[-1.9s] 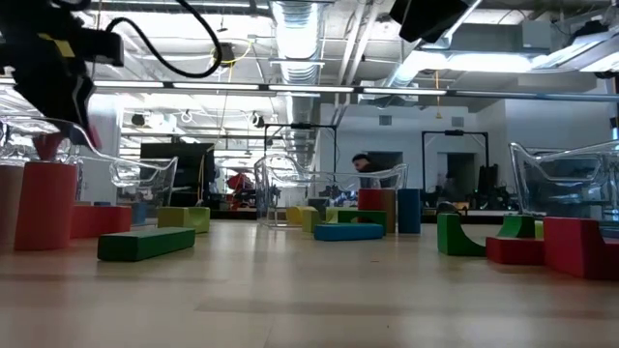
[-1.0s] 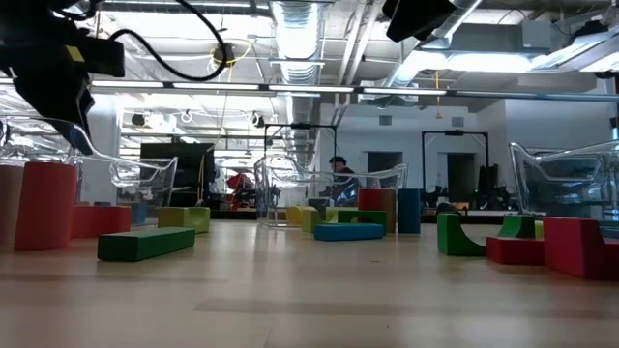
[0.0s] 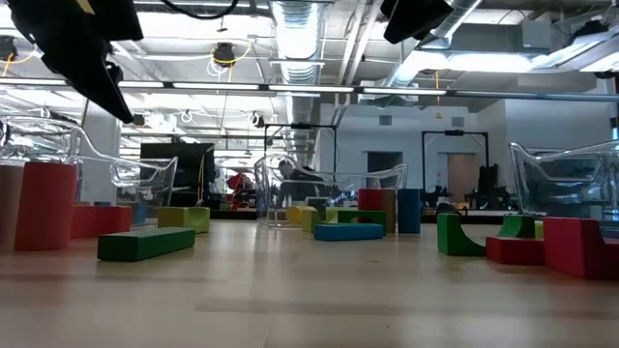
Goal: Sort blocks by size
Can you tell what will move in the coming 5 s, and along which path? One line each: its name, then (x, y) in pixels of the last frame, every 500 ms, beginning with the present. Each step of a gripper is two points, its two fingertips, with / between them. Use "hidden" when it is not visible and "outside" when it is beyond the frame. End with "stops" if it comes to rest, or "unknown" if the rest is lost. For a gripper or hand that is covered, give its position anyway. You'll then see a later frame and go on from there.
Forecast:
red cylinder block: (45, 206) (45, 206) (45, 206) (45, 206) (45, 206) (47, 206) (50, 206) (51, 206) (54, 202) (75, 184) (140, 97)
robot's left gripper: (130, 119)/(123, 112) (134, 103)/(122, 93) (124, 95)/(92, 79) (105, 135)/(60, 123) (87, 169)/(34, 162) (86, 189)/(31, 189) (89, 192)/(45, 196) (89, 194)/(31, 199) (85, 185)/(41, 188) (87, 184)/(50, 187) (167, 79)/(142, 77)
robot's right gripper: outside/(388, 37) outside/(388, 38) outside/(388, 38) outside/(388, 38) outside/(388, 37) outside/(385, 34) outside/(387, 32) (429, 27)/(398, 64) (430, 41)/(399, 76) (433, 24)/(399, 64) (399, 21)/(374, 49)

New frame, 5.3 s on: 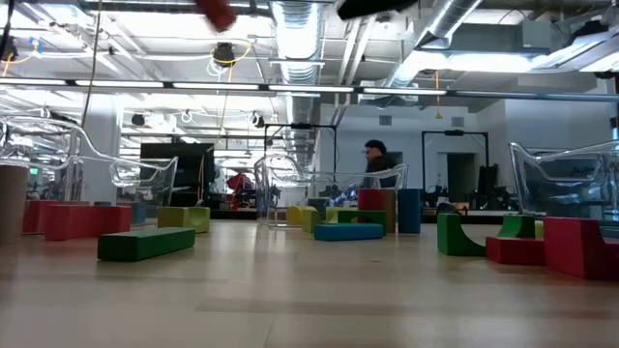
red cylinder block: (209, 3) hidden hidden hidden hidden hidden hidden hidden hidden hidden (312, 76)
robot's left gripper: outside outside outside outside outside outside outside outside outside outside (196, 25)/(171, 14)
robot's right gripper: outside/(338, 12) outside outside outside outside outside outside outside outside outside/(286, 7) (308, 85)/(315, 88)

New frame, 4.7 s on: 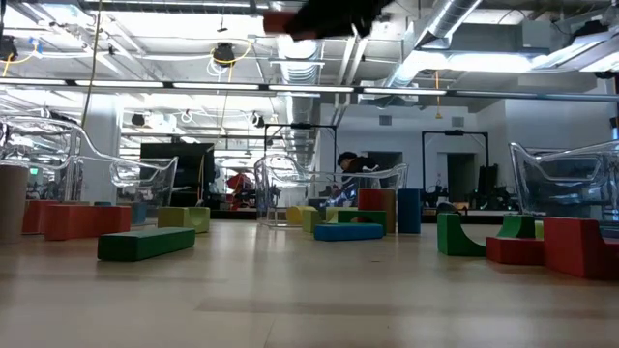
red cylinder block: (292, 25) (322, 100) (334, 141) (336, 174) hidden hidden hidden hidden hidden hidden hidden
robot's left gripper: outside (186, 48)/(155, 38) (177, 86)/(145, 76) (187, 70)/(158, 56) (192, 62)/(163, 47) (192, 62)/(164, 47) (193, 61)/(166, 45) (193, 61)/(166, 45) (195, 61)/(168, 46) (195, 61)/(168, 46) (195, 65)/(168, 51)
robot's right gripper: (288, 32)/(294, 39) (319, 109)/(327, 112) (328, 148)/(336, 152) (329, 174)/(338, 178) (336, 180)/(346, 184) (333, 175)/(345, 181) (320, 121)/(330, 131) (351, 103)/(347, 116) (392, 198)/(383, 197) (370, 210)/(367, 205) (370, 226)/(368, 221)

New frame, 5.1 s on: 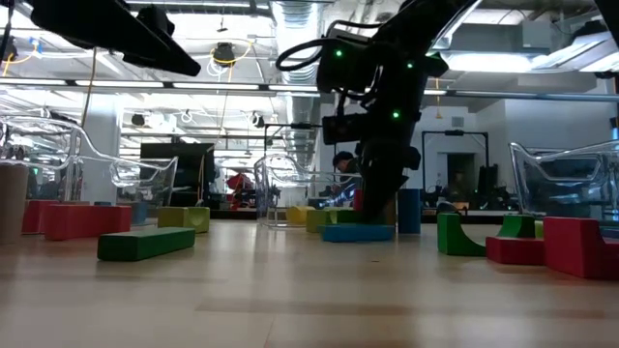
green arch block: (362, 222) (372, 219) (363, 176) (332, 95) (310, 28) (300, 20) (293, 28) (292, 28) (273, 6) (218, 35) (145, 84)
flat blue block: (358, 233) (383, 235) stops
robot's left gripper: (197, 70)/(170, 58) (209, 88)/(185, 80) (222, 61)/(198, 52) (254, 24)/(236, 26) outside (291, 7)/(263, 24) (299, 9)/(276, 23) (292, 3)/(273, 14) outside (217, 21)/(196, 27) (152, 78)/(140, 81)
robot's right gripper: (369, 226)/(368, 221) (376, 223)/(375, 221) (369, 184)/(368, 184) (325, 85)/(323, 92) (306, 21)/(303, 35) (283, 29)/(280, 44) (286, 29)/(283, 44) (286, 26)/(282, 44) outside/(286, 16) outside/(315, 33) (357, 12)/(340, 54)

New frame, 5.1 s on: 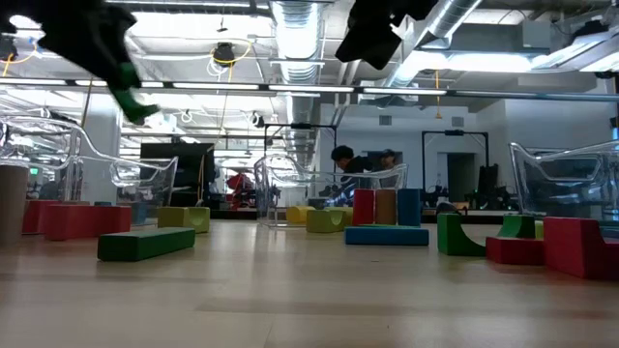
green arch block: (131, 94) (64, 115) (46, 153) (51, 184) (55, 210) stops
robot's left gripper: (136, 85)/(126, 88) (74, 110)/(64, 110) (74, 110)/(63, 111) (79, 109)/(69, 109) (101, 99)/(89, 96) (125, 69)/(107, 58) (118, 111)/(87, 104) (39, 130)/outside (40, 148)/outside (43, 154)/outside (46, 163)/outside
robot's right gripper: (357, 12)/(340, 54) (357, 13)/(340, 55) (375, 4)/(353, 48) (377, 2)/(354, 47) (378, 3)/(354, 47) (409, 22)/(381, 64) (451, 12)/(411, 60) (452, 9)/(411, 58) (441, 9)/(403, 56) (437, 5)/(399, 53) (417, 26)/(386, 69)

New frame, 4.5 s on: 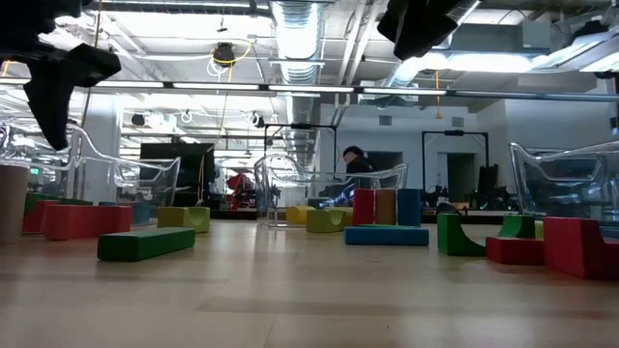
long red block: (88, 222) (88, 222) (88, 222) (88, 222) (88, 222) (88, 222) (95, 222) (101, 222) stops
robot's left gripper: (43, 154)/outside (46, 163)/outside (39, 172)/outside (38, 164)/outside (21, 188)/outside (36, 187)/outside (154, 56)/(129, 56) outside outside outside outside
robot's right gripper: (437, 5)/(399, 53) (417, 26)/(386, 69) (425, 19)/(391, 64) (433, 14)/(396, 60) (431, 14)/(394, 60) (430, 14)/(393, 60) (413, 35)/(381, 66) outside outside outside outside

